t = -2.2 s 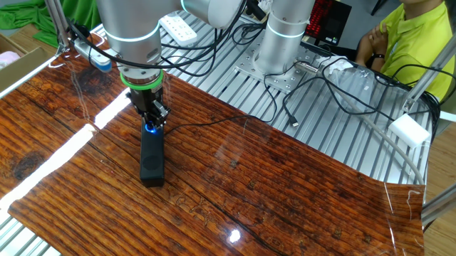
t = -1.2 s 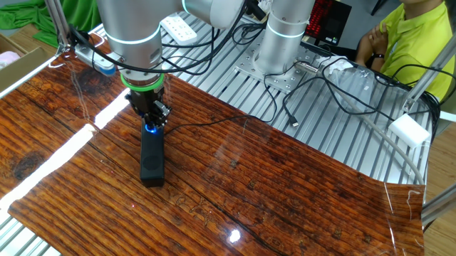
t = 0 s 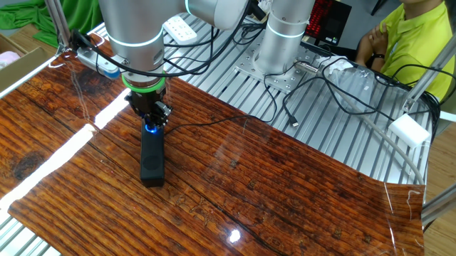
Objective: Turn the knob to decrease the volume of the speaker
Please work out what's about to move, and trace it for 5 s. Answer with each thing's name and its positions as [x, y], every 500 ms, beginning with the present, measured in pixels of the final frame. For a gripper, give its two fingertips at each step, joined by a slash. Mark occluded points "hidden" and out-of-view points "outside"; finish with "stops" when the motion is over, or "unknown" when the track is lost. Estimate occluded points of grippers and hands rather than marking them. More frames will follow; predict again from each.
gripper: [158, 127]/[151, 123] [158, 127]/[151, 123] [158, 127]/[151, 123] [159, 128]/[150, 124] [162, 129]/[147, 122] [165, 128]/[147, 119] [166, 125]/[148, 115] [169, 117]/[154, 110] [173, 106]/[160, 100] [184, 88]/[171, 82] [195, 77]/[182, 70]

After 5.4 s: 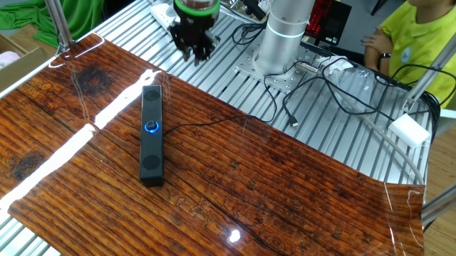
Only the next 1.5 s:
gripper: [196, 63]/[189, 59] [192, 55]/[189, 53] stops

